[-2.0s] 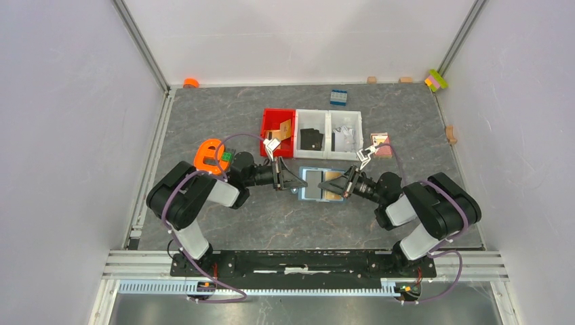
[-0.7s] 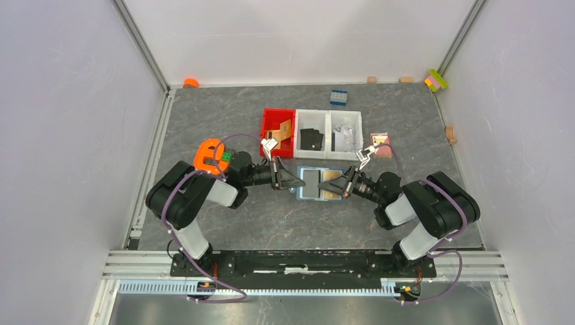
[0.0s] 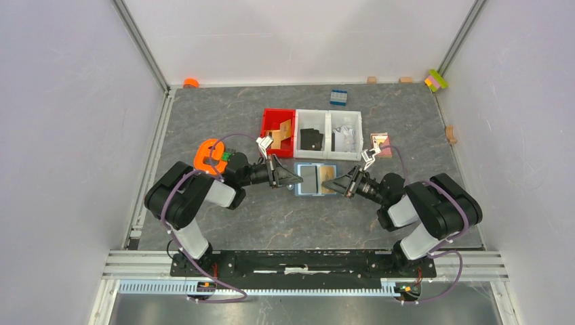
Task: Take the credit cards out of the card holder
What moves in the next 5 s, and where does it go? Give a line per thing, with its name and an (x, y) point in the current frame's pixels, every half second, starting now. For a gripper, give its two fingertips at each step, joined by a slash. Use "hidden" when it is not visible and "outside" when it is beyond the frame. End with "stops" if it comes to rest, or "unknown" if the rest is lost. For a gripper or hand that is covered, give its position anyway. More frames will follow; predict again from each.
blue card holder: (315, 180) (318, 181) (320, 181) (320, 181) (320, 182) (320, 181) (312, 182) (306, 184) stops
black credit card: (309, 179) (312, 181) (315, 181) (317, 181) (315, 182) (316, 182) (322, 176) (321, 161) (314, 144) (310, 136) (310, 138)
gold credit card: (327, 180) (330, 181) (331, 182) (332, 181) (332, 182) (332, 182) (322, 182) (314, 184) stops
robot's left gripper: (302, 179)/(302, 179) (306, 182)/(306, 182) (306, 182)/(306, 182) (305, 181)/(305, 181) (306, 182)/(306, 182) (306, 182)/(306, 182) (300, 179)/(300, 179) (289, 186)/(289, 186) stops
robot's right gripper: (322, 183)/(323, 183) (318, 184)/(319, 184) (319, 184)/(319, 184) (324, 181)/(324, 181) (320, 184)/(320, 183) (321, 183)/(321, 183) (328, 180)/(328, 180) (330, 162)/(330, 162) (316, 142)/(316, 142) (311, 133)/(311, 133) (304, 126)/(308, 127)

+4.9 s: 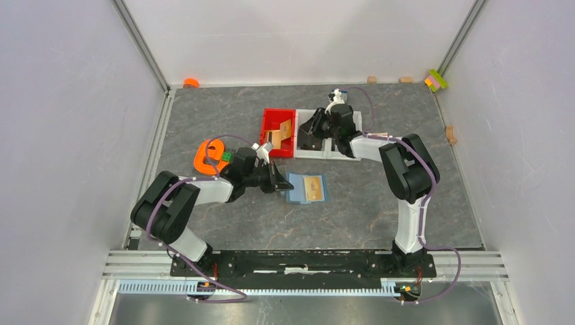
gold credit card: (313, 189) (313, 189) (313, 189) (314, 186) (315, 183) (318, 179) (320, 179) (317, 182) (316, 185) stops
robot's left gripper: (293, 187)/(293, 187) (292, 188)/(292, 188) (292, 188)/(292, 188) (294, 184)/(294, 184) (294, 183)/(294, 183) (296, 182)/(296, 182) (296, 180)/(296, 180) (288, 179)/(291, 180) (290, 180)/(294, 183) (301, 191)/(305, 193) (306, 190)/(307, 191)
robot's right gripper: (303, 126)/(307, 128) (310, 136)/(318, 136) (332, 160)/(355, 157) (325, 181)/(346, 174) (321, 187)/(338, 181) (317, 188)/(327, 179) (320, 183)/(322, 180) (321, 183)/(322, 182) (321, 186)/(322, 186) (319, 185)/(319, 184) (316, 188)/(316, 188)

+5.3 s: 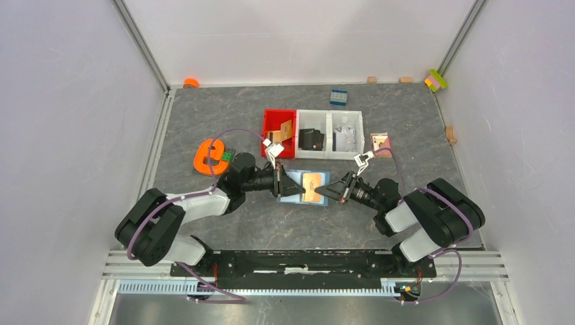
gold credit card: (312, 188) (312, 186) (312, 189) (308, 188) (301, 183) (295, 178) (288, 162) (281, 142) (277, 135) stops
robot's left gripper: (305, 190)/(305, 190) (299, 183)/(299, 183) (299, 185)/(302, 186) (307, 190)/(308, 190) (305, 186)/(305, 186) (295, 179)/(295, 179) (281, 175)/(281, 175) (282, 140)/(282, 140) (279, 126)/(279, 126) (278, 125)/(278, 125) (268, 123)/(278, 124)

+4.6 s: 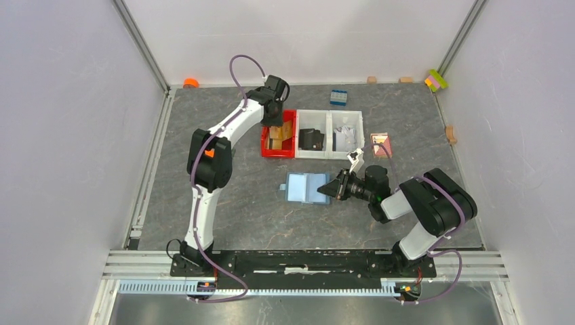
robot's left gripper: (271, 126)/(277, 126) (276, 125)/(290, 126) (284, 175)/(297, 179) (280, 180)/(293, 185) (292, 185)/(297, 187) (295, 187)/(299, 188) stops
robot's right gripper: (319, 189)/(319, 189) (318, 188)/(320, 188) (321, 190)/(326, 189) (321, 189)/(326, 188) (321, 185)/(324, 183) (321, 183)/(329, 179) (328, 179)/(334, 176) (334, 178)/(335, 177) (332, 180)/(336, 178) (308, 191)/(315, 186) (301, 196)/(308, 190)

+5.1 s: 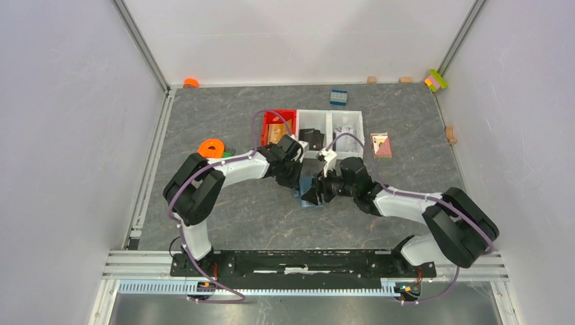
robot's left gripper: (297, 188)/(298, 188) (293, 188)/(294, 188) (300, 186)/(301, 186) (303, 188)/(304, 188) (296, 185)/(298, 186) (253, 159)/(274, 163) (228, 156)/(252, 159) (206, 163)/(228, 161) (204, 157)/(224, 155) (210, 155)/(229, 154) (203, 156)/(226, 155)
robot's right gripper: (302, 196)/(310, 189) (310, 192)/(310, 192) (309, 191)/(309, 191) (311, 197)/(311, 197) (318, 187)/(318, 187) (351, 172)/(371, 168) (379, 150)/(408, 151) (386, 159)/(412, 159) (392, 157)/(419, 160) stops

